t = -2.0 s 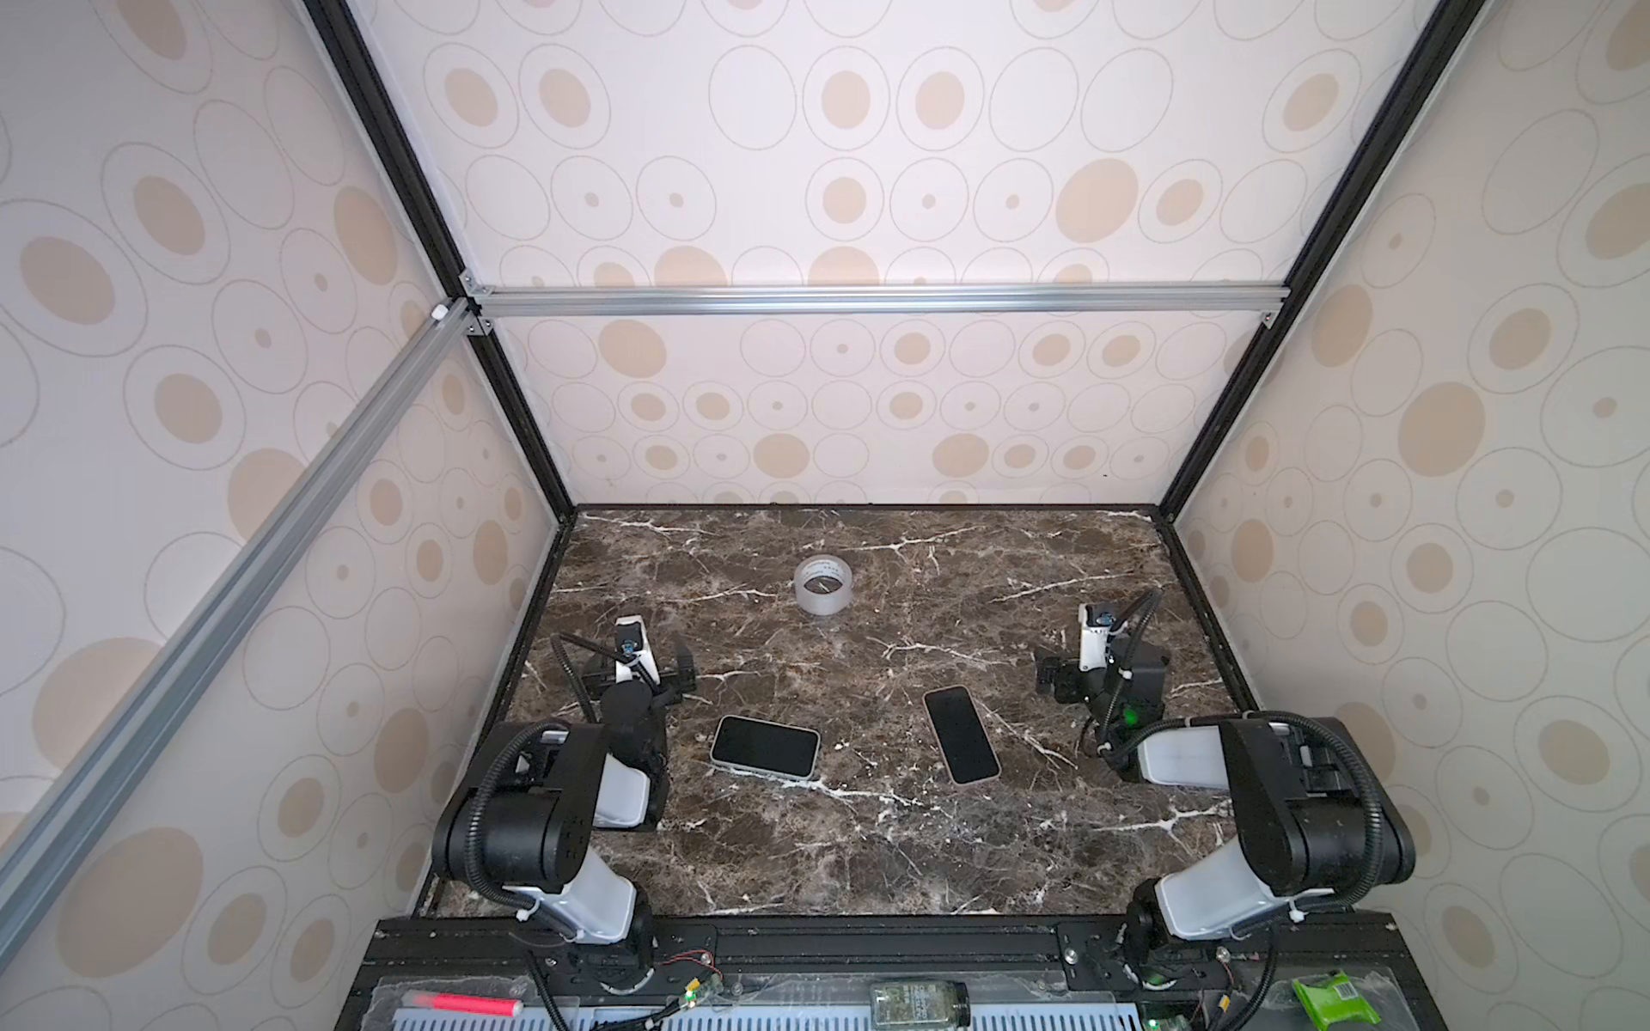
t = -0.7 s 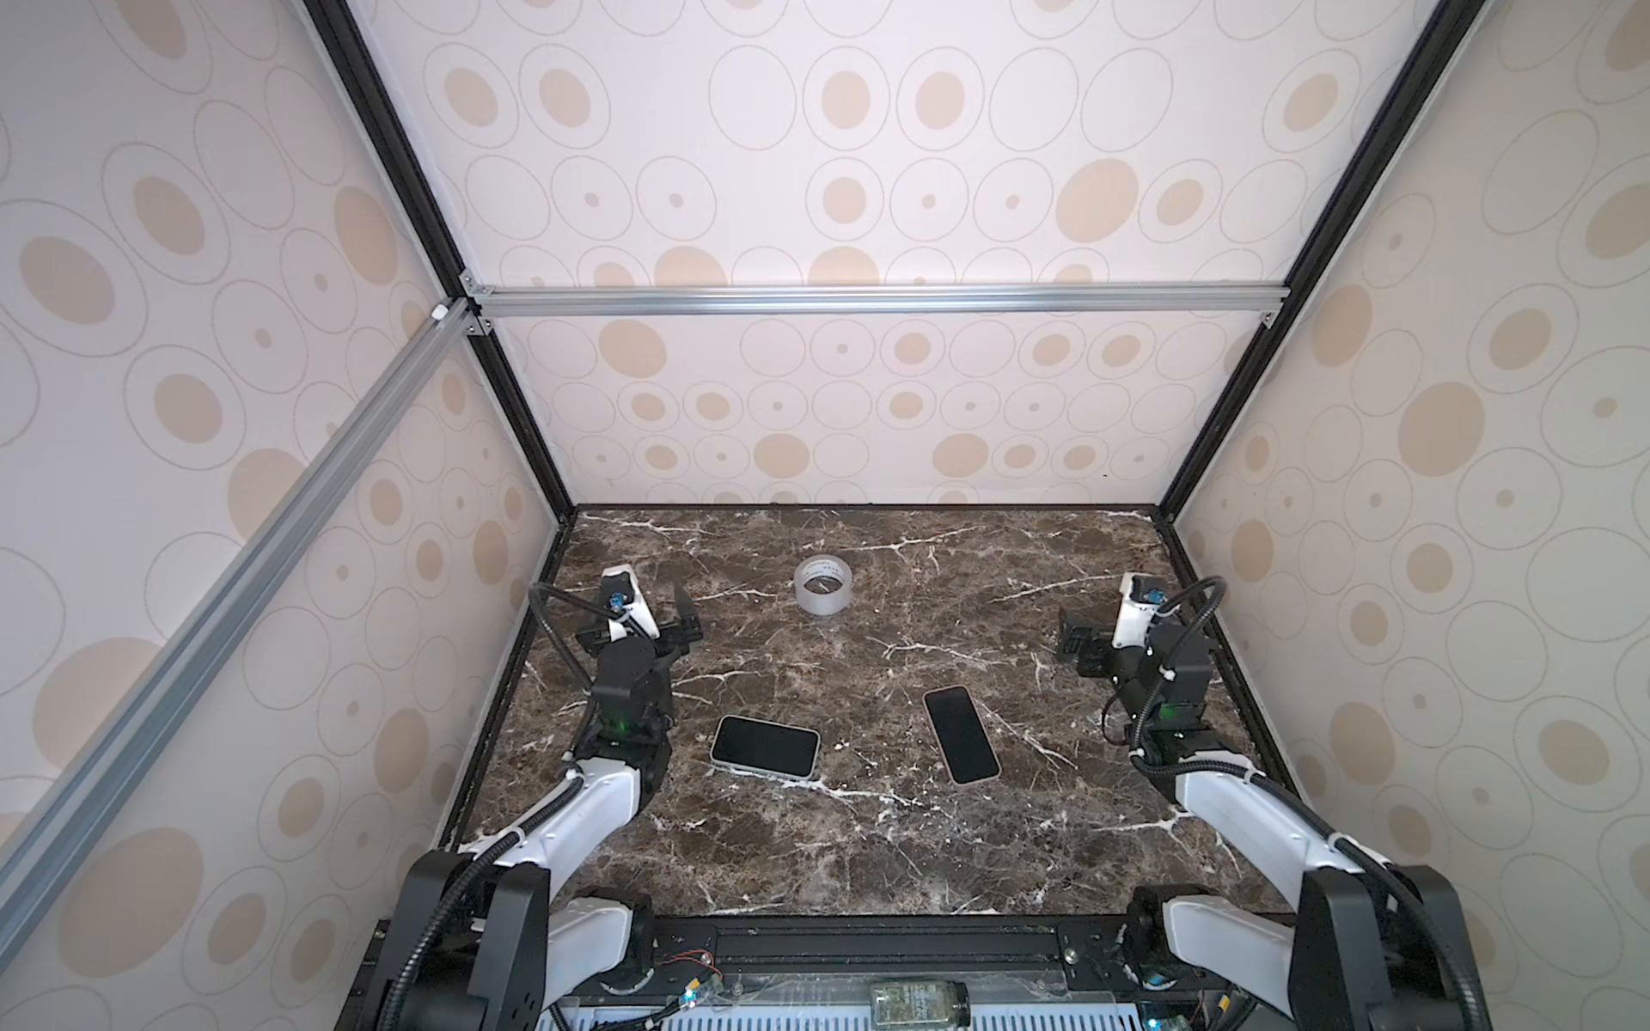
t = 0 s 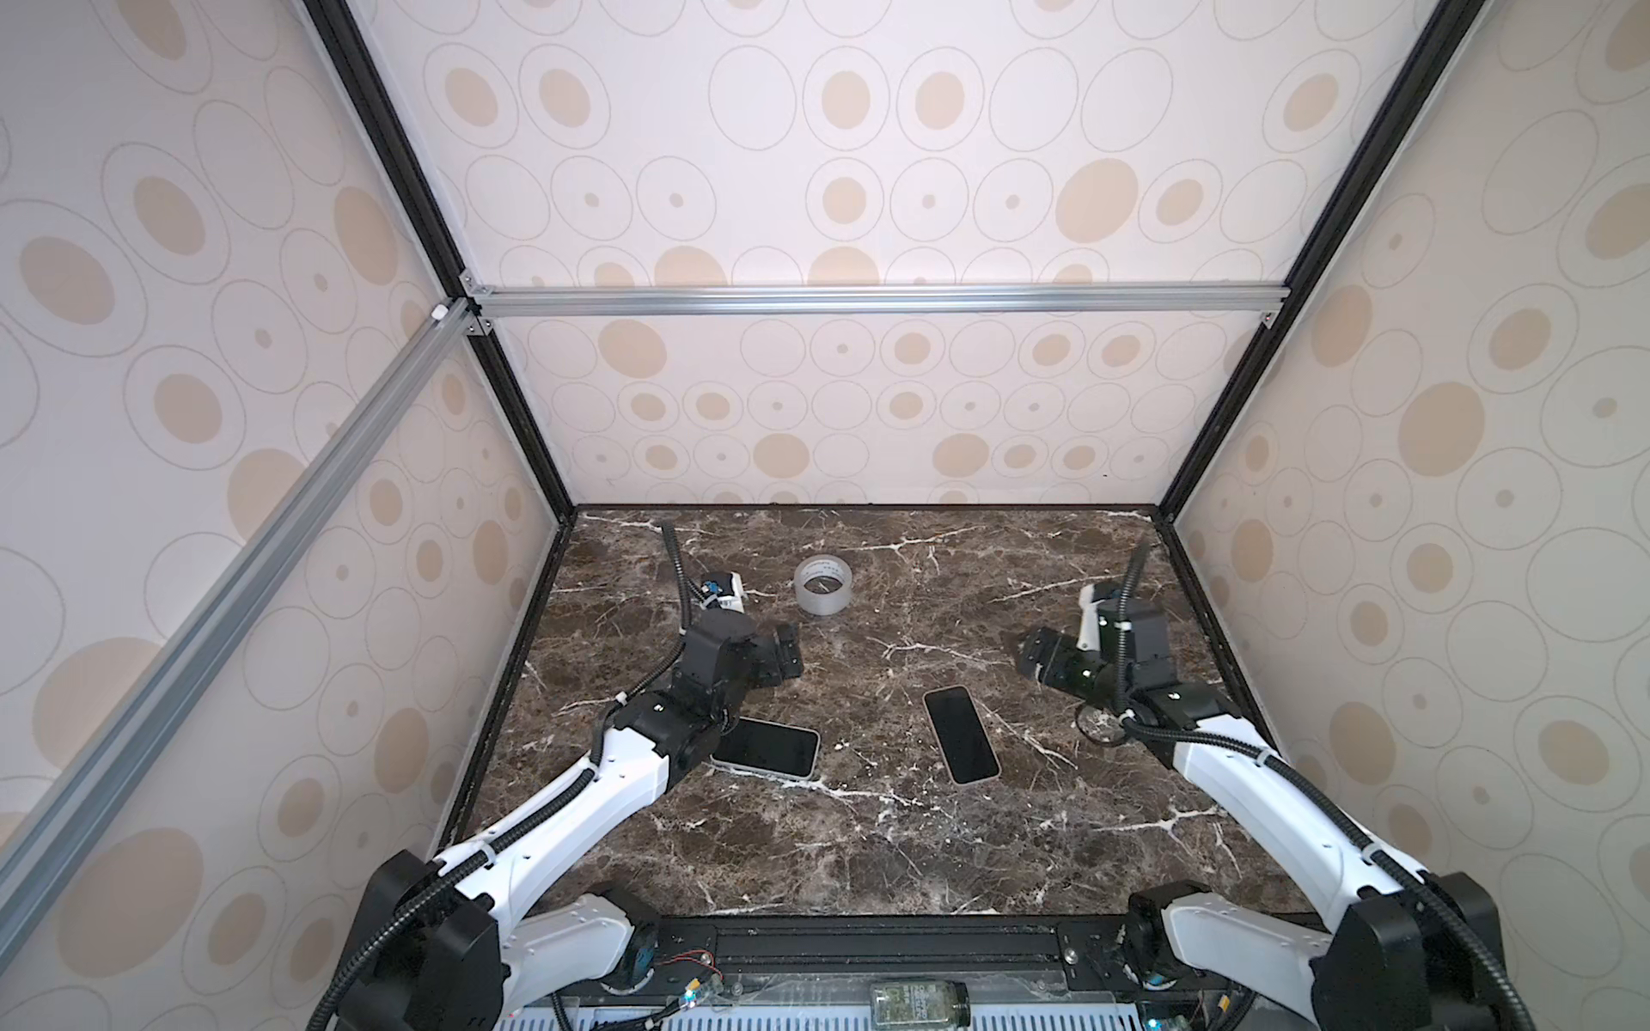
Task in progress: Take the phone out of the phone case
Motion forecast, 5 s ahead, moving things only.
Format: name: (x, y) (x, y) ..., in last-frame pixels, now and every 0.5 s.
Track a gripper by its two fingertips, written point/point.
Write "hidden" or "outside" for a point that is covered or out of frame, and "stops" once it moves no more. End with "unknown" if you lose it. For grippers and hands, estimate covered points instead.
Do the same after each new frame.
phone in pink case: (962, 735) (962, 735) (962, 735) (962, 735) (962, 735) (962, 735) (957, 737) (941, 734) (924, 724) (920, 724) (916, 704)
robot's left gripper: (734, 637)/(795, 625) (787, 703)/(843, 697) (819, 709)/(873, 708) (795, 700)/(851, 693) (788, 707)/(844, 699) (787, 710)/(843, 700) (809, 715)/(862, 703) (859, 719)/(897, 703) (898, 716)/(922, 707) (913, 717)/(921, 714) (914, 706)/(917, 705)
robot's right gripper: (1013, 642)/(1065, 661) (956, 734)/(1014, 728) (937, 744)/(996, 732) (934, 755)/(991, 741) (933, 757)/(987, 742) (941, 757)/(986, 745) (945, 762)/(989, 753) (923, 755)/(962, 754) (904, 743)/(938, 740) (902, 743)/(936, 738) (925, 722)/(975, 710)

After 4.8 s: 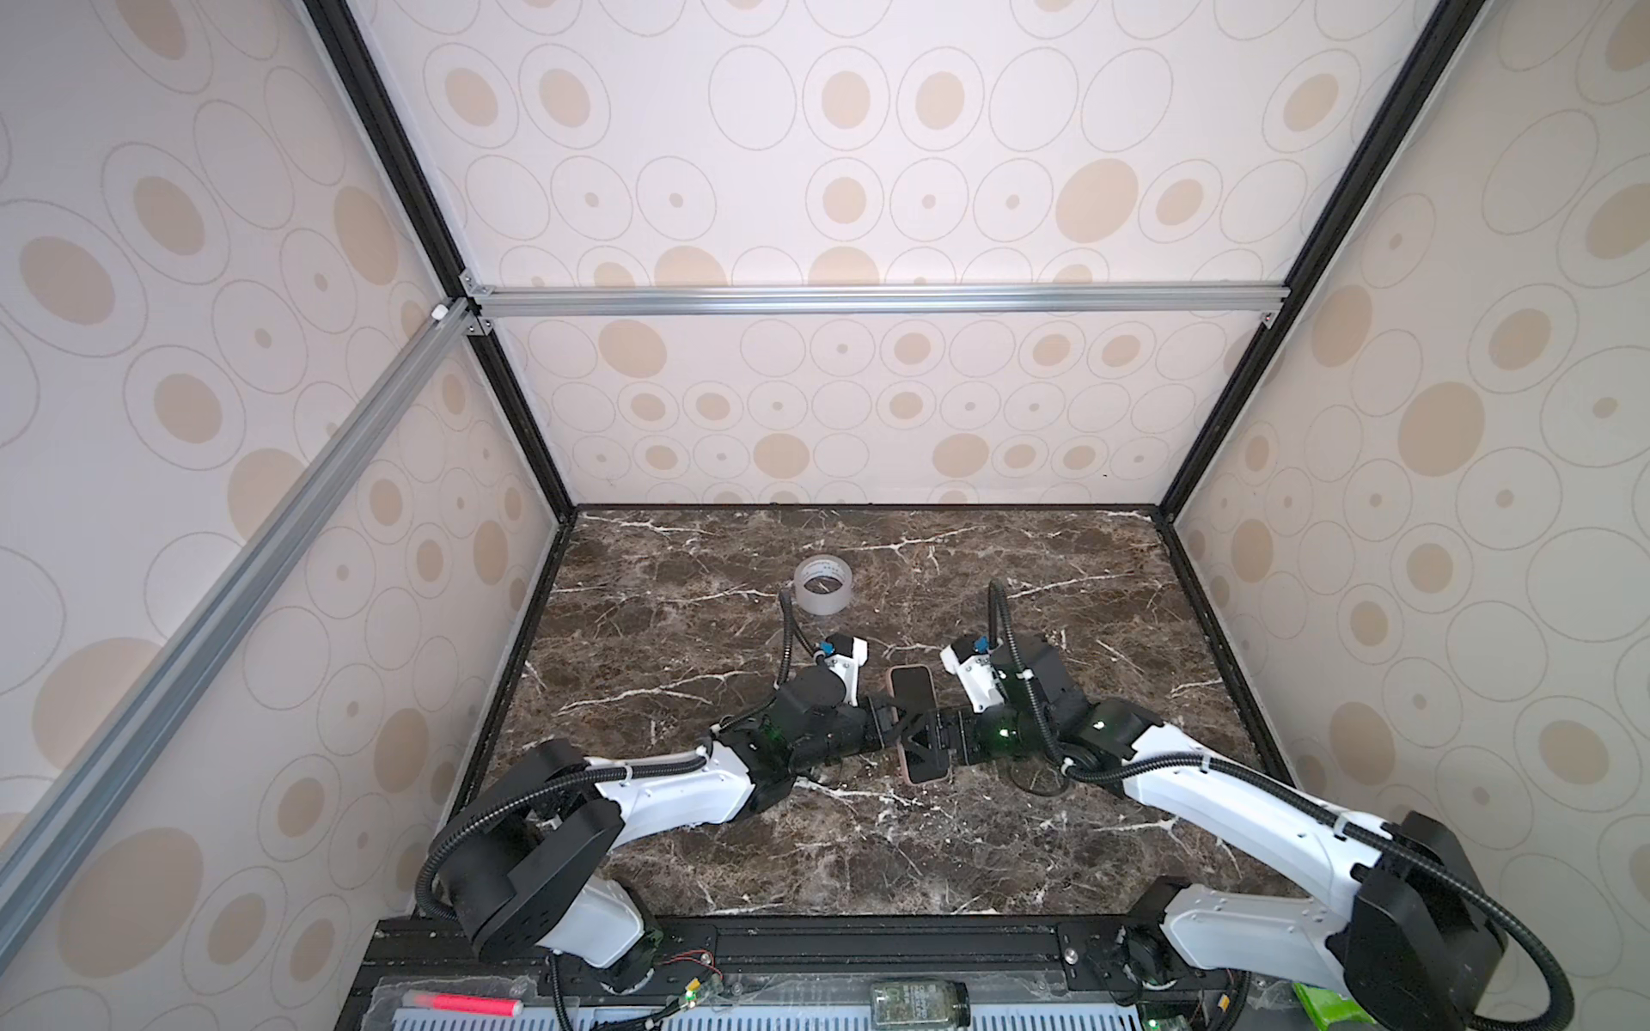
phone in pink case: (918, 724) (913, 673) (913, 660) stops
robot's left gripper: (916, 716)/(919, 715) (908, 664)/(911, 664) (909, 651)/(910, 653) (889, 651)/(889, 654) (893, 663)/(893, 666) stops
robot's right gripper: (905, 738)/(947, 730) (944, 713)/(980, 697) (940, 671)/(943, 651) (940, 659)/(936, 645) (928, 674)/(925, 665) (927, 672)/(926, 668) (929, 654)/(928, 651) (934, 666)/(932, 658) (960, 651)/(963, 630) (972, 617)/(976, 601) (967, 580)/(961, 568)

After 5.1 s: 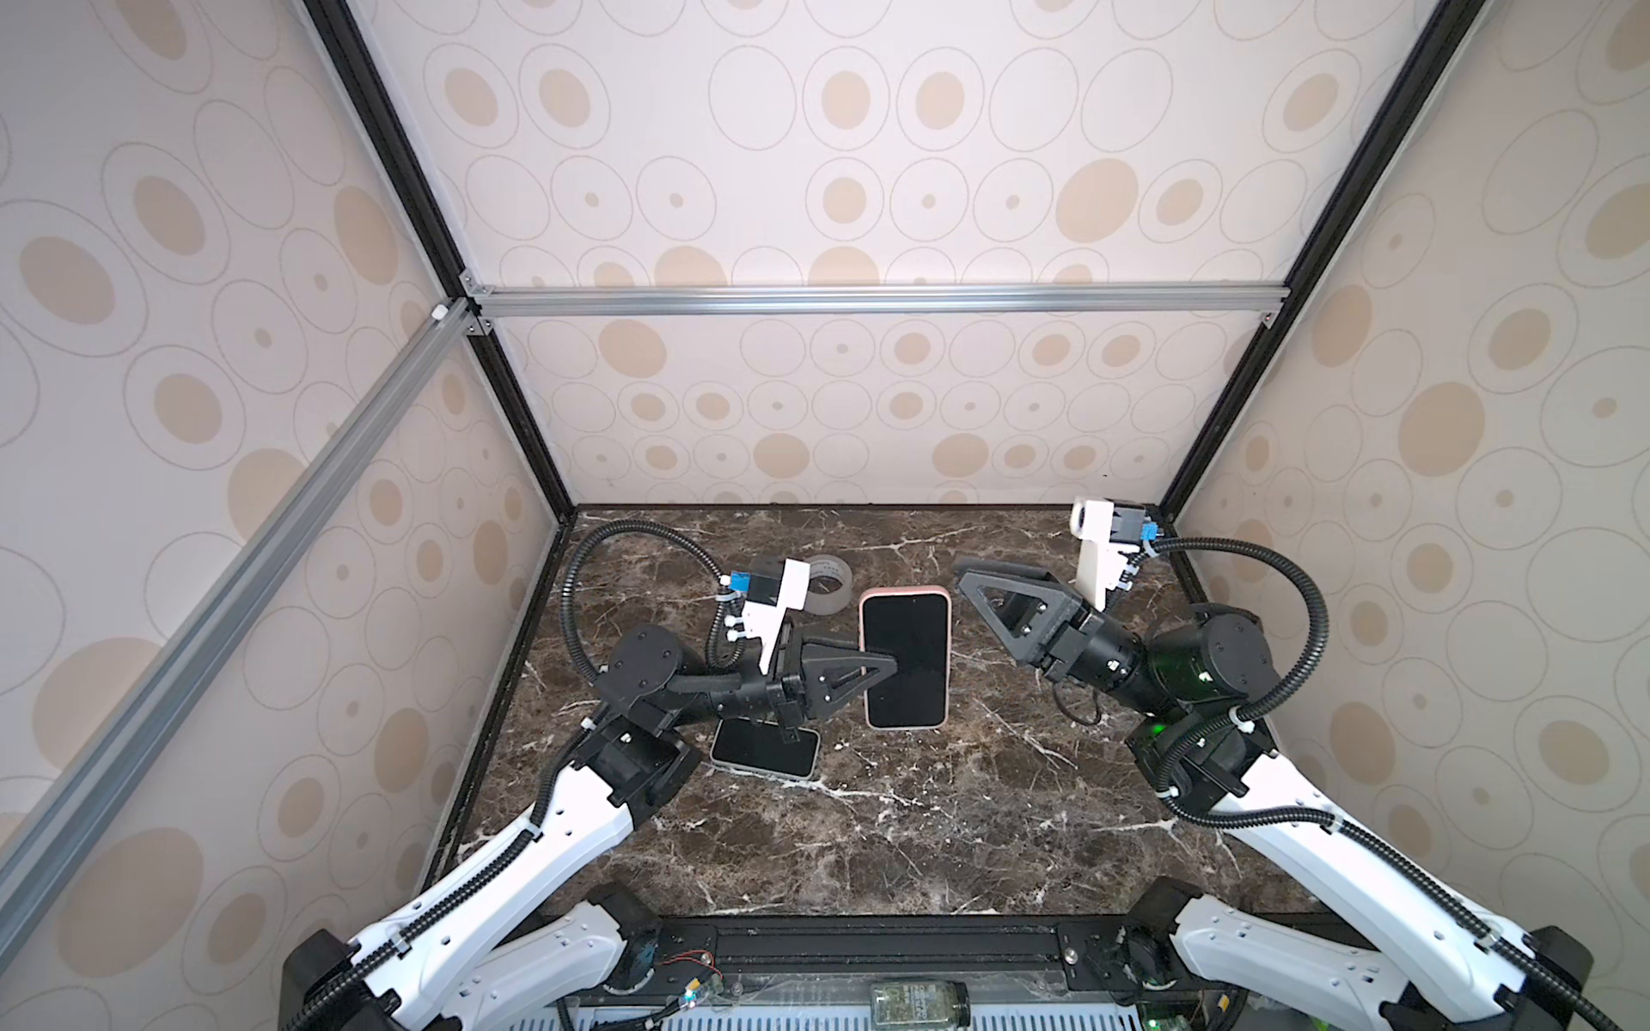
robot's right gripper: (964, 581)/(956, 569) (943, 585)/(936, 575) (946, 581)/(939, 572) (938, 572)/(933, 568) (935, 573)/(932, 570) (935, 575)/(931, 571) (933, 574)/(927, 569) (922, 590)/(912, 577) (930, 586)/(924, 579) stops

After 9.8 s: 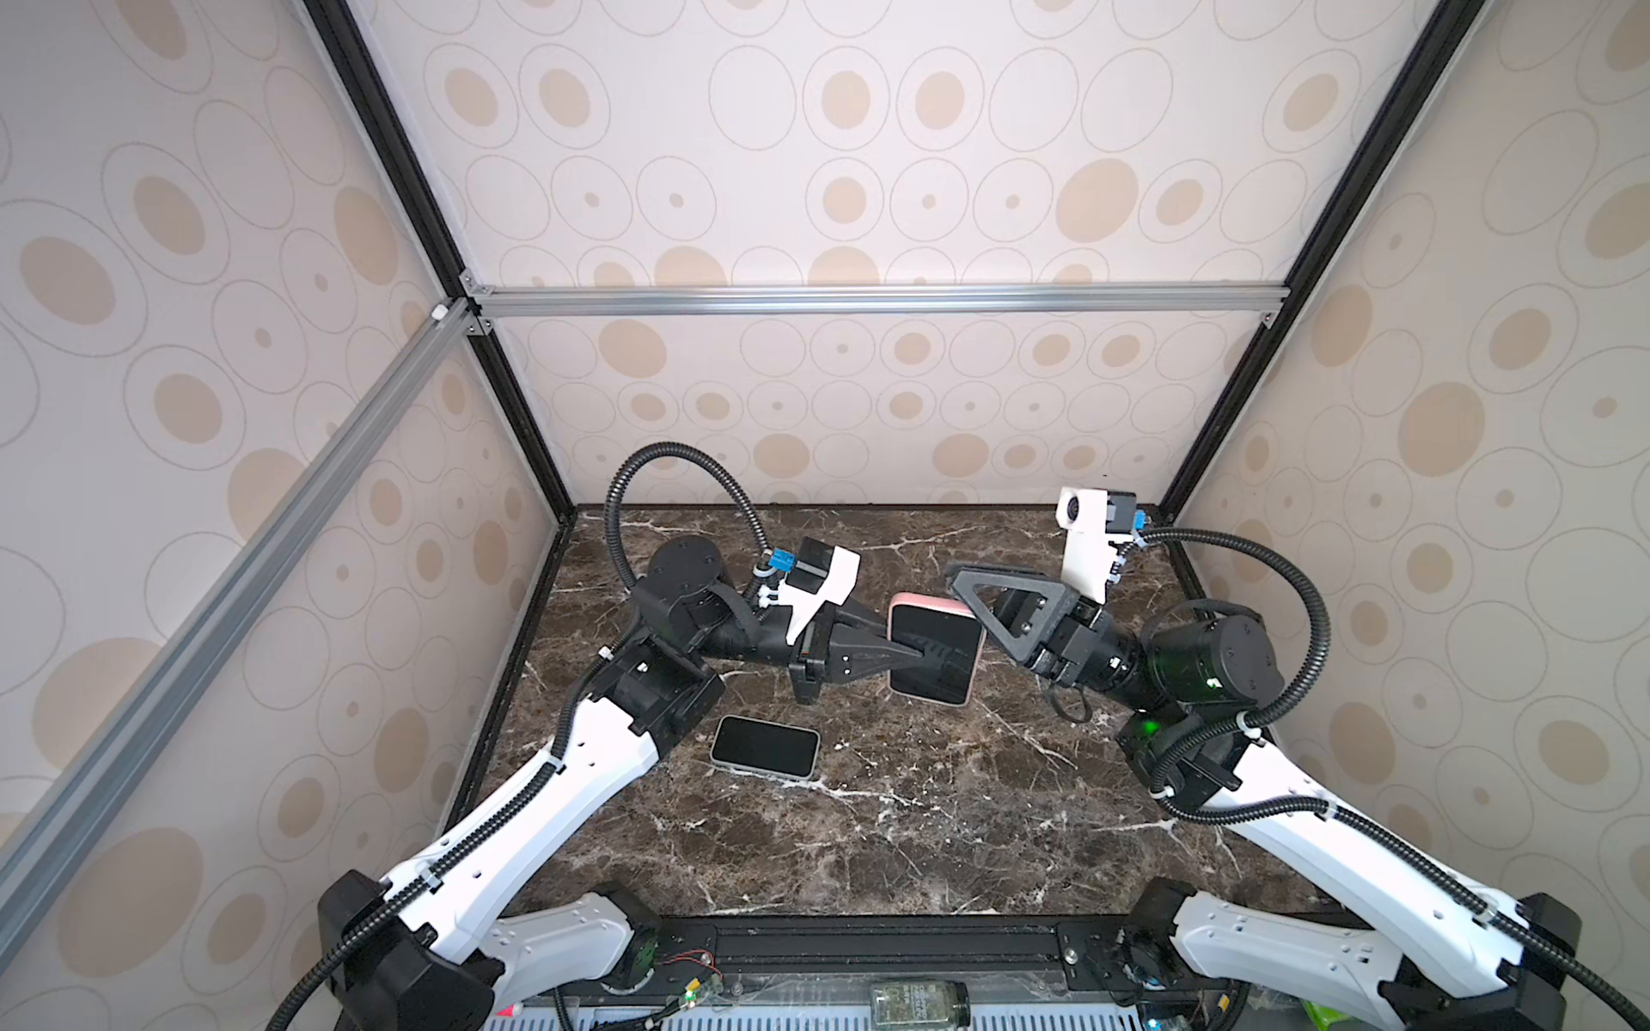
phone in pink case: (936, 650) (936, 647) (938, 644) (937, 641) (936, 639) (930, 622) (913, 600) (902, 573) (894, 568) (888, 579) (882, 588)
robot's left gripper: (917, 653)/(917, 659) (918, 651)/(917, 657) (919, 647)/(919, 654) (919, 646)/(918, 652) (915, 644)/(914, 650) (914, 637)/(914, 644) (896, 623)/(897, 629) (890, 581)/(891, 586) (874, 560)/(875, 564) (864, 579)/(862, 584) (866, 596)/(864, 600)
robot's right gripper: (953, 588)/(945, 582) (954, 585)/(947, 581) (955, 579)/(948, 576) (953, 572)/(948, 570) (948, 563)/(943, 563) (957, 562)/(955, 562) (1006, 623)/(1018, 618) (960, 686)/(1001, 641) (929, 676)/(968, 614) (925, 687)/(947, 621) (917, 678)/(931, 621)

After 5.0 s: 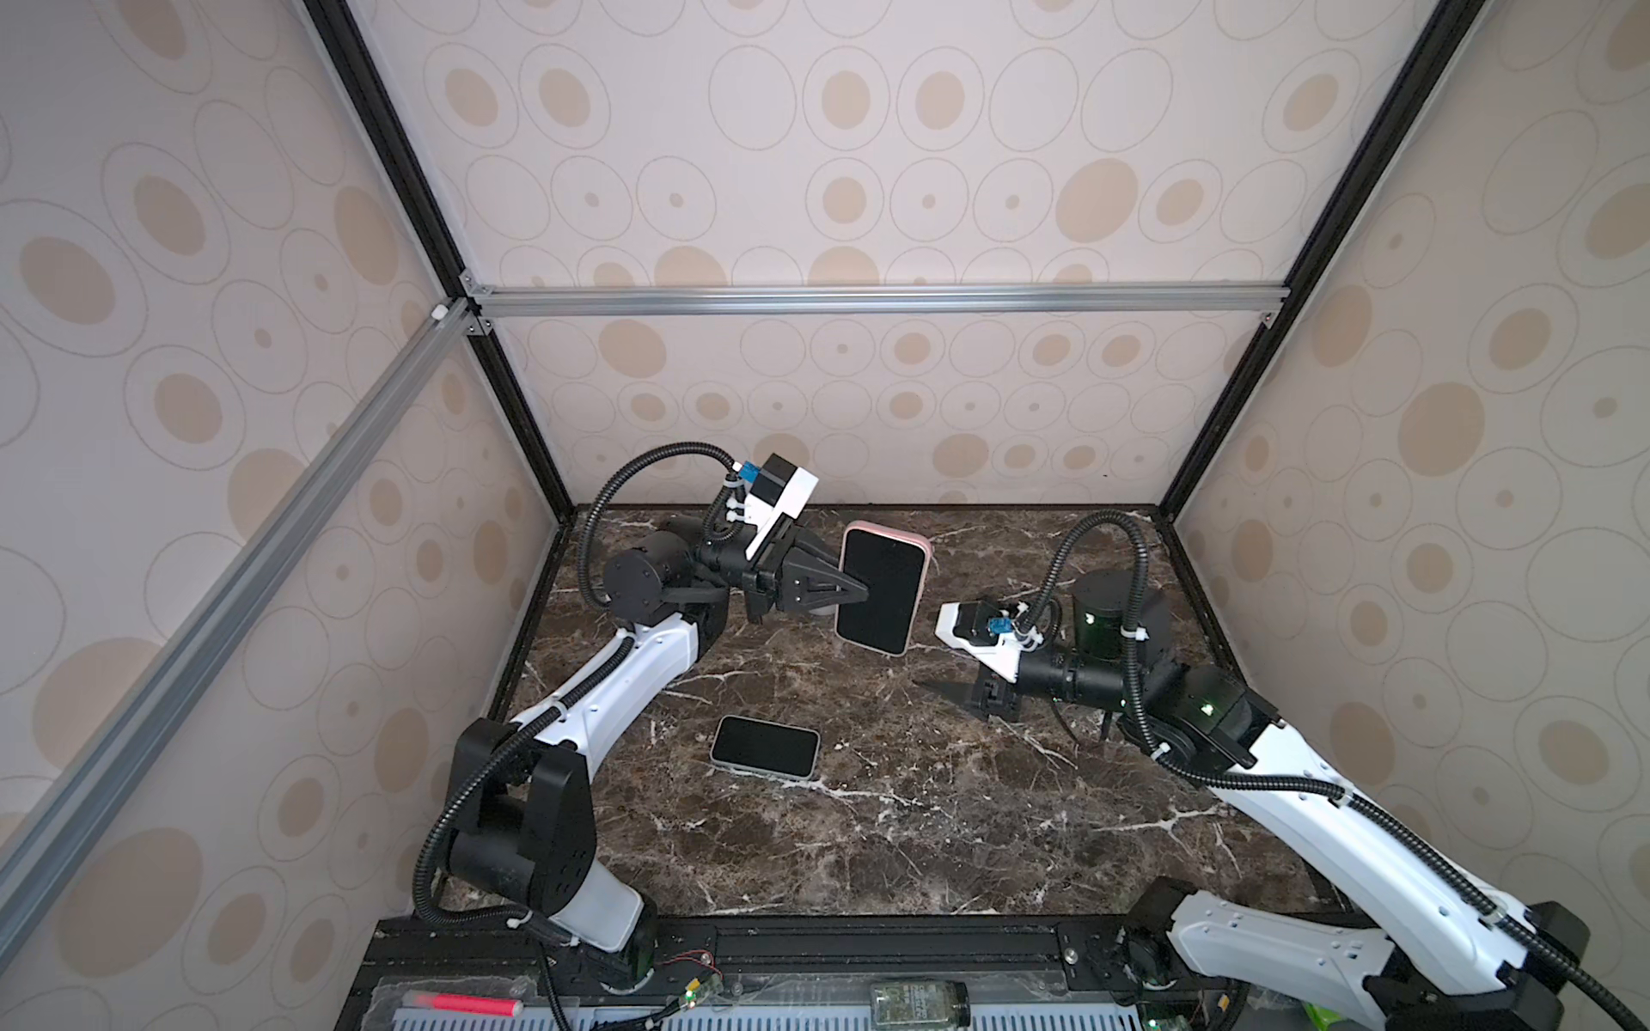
phone in pink case: (882, 588) (887, 566) (900, 545) (919, 574) (927, 595) stops
robot's left gripper: (866, 596)/(864, 600) (861, 541)/(860, 545) (878, 532)/(879, 537) (902, 580)/(902, 586) (911, 603)/(909, 609) stops
robot's right gripper: (917, 678)/(931, 621) (952, 673)/(974, 619) (955, 692)/(974, 637) (941, 673)/(955, 619) (931, 670)/(943, 621) (926, 666)/(932, 631) (926, 660)/(931, 633) (927, 669)/(931, 641) stops

